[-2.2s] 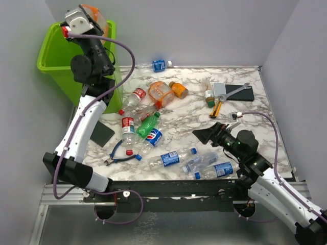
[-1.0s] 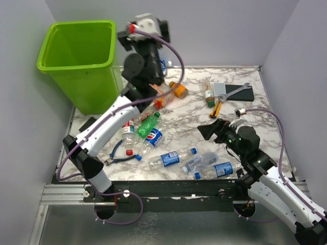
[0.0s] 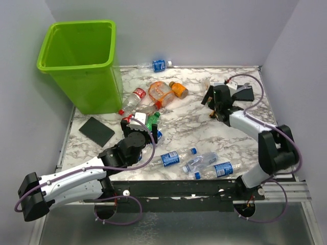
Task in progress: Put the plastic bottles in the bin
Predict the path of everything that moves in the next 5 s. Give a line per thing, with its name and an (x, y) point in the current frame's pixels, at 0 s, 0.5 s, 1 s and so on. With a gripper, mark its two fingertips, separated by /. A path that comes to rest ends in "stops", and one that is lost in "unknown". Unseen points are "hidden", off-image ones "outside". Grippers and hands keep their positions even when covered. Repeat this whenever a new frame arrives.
green-capped coffee bottle: (208, 93) (208, 93) (208, 95) (206, 105) (200, 126) (197, 135) (197, 133) (196, 133) (194, 131) (192, 130) (190, 128)
robot's left gripper: (136, 123)/(156, 126) (137, 123)/(156, 125) (137, 123)/(156, 125) (137, 123)/(156, 125) (149, 119)/(168, 122) (157, 111)/(175, 113) (180, 100)/(192, 104) (192, 112)/(196, 114) (187, 122)/(189, 123) (181, 127)/(183, 128) (181, 131)/(184, 131)
robot's right gripper: (205, 99)/(220, 105) (201, 88)/(216, 91) (200, 94)/(210, 95) (199, 100)/(207, 101) (191, 134)/(199, 132) (189, 136)/(204, 133) (191, 141)/(198, 141) (191, 145)/(198, 147) (191, 138)/(202, 143) (187, 130)/(198, 136) (185, 128)/(193, 133)

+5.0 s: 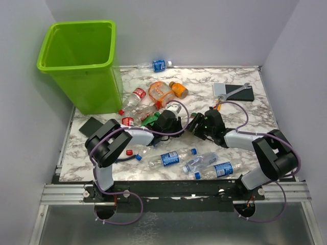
green-capped coffee bottle: (190, 128) (192, 124) (193, 121) (194, 119) (188, 113) (138, 61) hidden hidden hidden hidden hidden
robot's left gripper: (181, 130)/(184, 131) (169, 111)/(182, 114) (177, 82)/(189, 91) (191, 99)/(196, 106) (191, 100)/(194, 104) (138, 41)/(148, 42) (74, 15)/(85, 11) (80, 32)/(89, 28) (85, 31)/(109, 23) (141, 74)/(162, 79) (145, 119)/(162, 122)
robot's right gripper: (185, 128)/(193, 133) (190, 122)/(196, 123) (190, 125)/(195, 118) (190, 124)/(195, 116) (187, 127)/(196, 112) (200, 120)/(211, 109) (197, 126)/(208, 123) (200, 127)/(213, 125) (202, 125)/(216, 125) (204, 124)/(221, 128) (196, 139)/(210, 144)

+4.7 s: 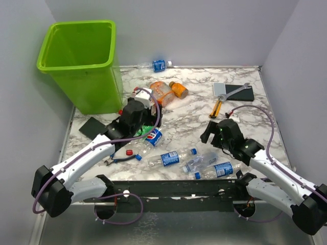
blue-label Pepsi bottle: (171, 158) (171, 158) (171, 158) (172, 158) (174, 157) (178, 160) (182, 162) (184, 149) (185, 140) (186, 139) (184, 126)
clear unlabeled bottle: (200, 162) (200, 162) (200, 163) (202, 163) (209, 160) (210, 160) (211, 160) (212, 158) stops
robot's left gripper: (144, 109)/(162, 114) (145, 119)/(162, 123) (138, 116)/(155, 118) (139, 117)/(156, 119) (139, 118)/(156, 120) (140, 119)/(157, 121) (140, 120)/(157, 121) (156, 101)/(170, 104) (178, 112)/(185, 116) (184, 116)/(187, 119) (182, 105)/(185, 108)
robot's right gripper: (202, 136)/(218, 141) (180, 145)/(195, 145) (168, 151)/(184, 148) (170, 160)/(186, 164) (174, 146)/(189, 153) (170, 146)/(186, 150) (174, 151)/(185, 151) (175, 131)/(182, 125) (175, 133)/(183, 125) (173, 135)/(186, 123) (179, 137)/(189, 128)

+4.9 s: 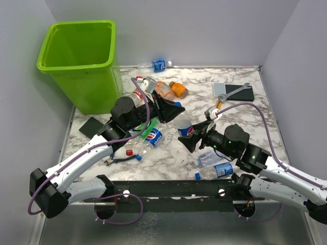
blue-label Pepsi bottle: (184, 126) (184, 126) (165, 95) (151, 70) hidden hidden hidden hidden hidden hidden hidden
robot's left gripper: (181, 105)/(185, 108) (181, 105)/(185, 107) (164, 75)/(169, 77) (114, 36)/(123, 36) (71, 5)/(80, 1) (62, 38)/(67, 33) (75, 40)/(80, 36) (73, 41)/(93, 29) (140, 63)/(162, 66) (139, 112)/(156, 117) (144, 116)/(160, 120)
robot's right gripper: (179, 137)/(190, 127) (176, 138)/(186, 128) (184, 128)/(196, 116) (196, 128)/(210, 120) (190, 129)/(205, 126) (193, 136)/(207, 133) (198, 136)/(213, 134) (200, 135)/(215, 133) (198, 129)/(217, 129) (207, 127)/(224, 133) (209, 150)/(224, 161)

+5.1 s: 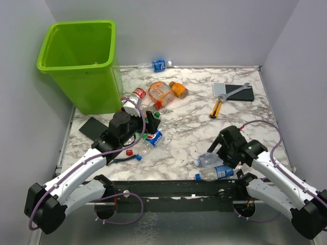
clear unlabeled bottle: (212, 159) (208, 155) (204, 150) (202, 140) (202, 134) (202, 132) (203, 135) (206, 140) (206, 142) (200, 143) (201, 143)
robot's left gripper: (144, 117)/(160, 120) (142, 117)/(159, 120) (142, 117)/(158, 120) (142, 118)/(159, 121) (143, 119)/(159, 122) (144, 120)/(160, 124) (175, 143)/(184, 146) (194, 149)/(197, 150) (196, 143)/(198, 143) (186, 131)/(189, 132) (181, 136)/(187, 137)
robot's right gripper: (209, 151)/(223, 162) (204, 146)/(216, 159) (201, 142)/(211, 149) (202, 132)/(210, 139) (208, 127)/(211, 139) (207, 119)/(216, 131) (204, 114)/(213, 118) (207, 128)/(217, 132) (205, 132)/(216, 140) (204, 133)/(218, 141) (199, 135)/(211, 144)

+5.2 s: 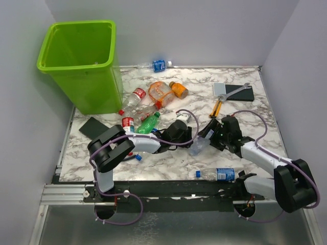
clear unlabeled bottle: (201, 143) (202, 143) (201, 143) (198, 139) (191, 120) (190, 127) (190, 127) (187, 123) (145, 81) hidden hidden
robot's left gripper: (187, 140)/(192, 142) (179, 139)/(187, 141) (150, 120)/(169, 123) (135, 121)/(155, 123) (146, 108)/(165, 113) (192, 100)/(205, 109) (191, 105)/(203, 113) (189, 108)/(197, 112) (144, 50)/(156, 51) (67, 27)/(78, 21) (59, 49)/(68, 42)
robot's right gripper: (198, 134)/(210, 143) (198, 137)/(212, 143) (190, 147)/(206, 147) (195, 147)/(202, 147) (185, 131)/(186, 130) (187, 136)/(188, 134) (187, 137)/(188, 135) (181, 143)/(192, 131) (185, 134)/(196, 124) (189, 135)/(202, 129) (191, 137)/(205, 132)

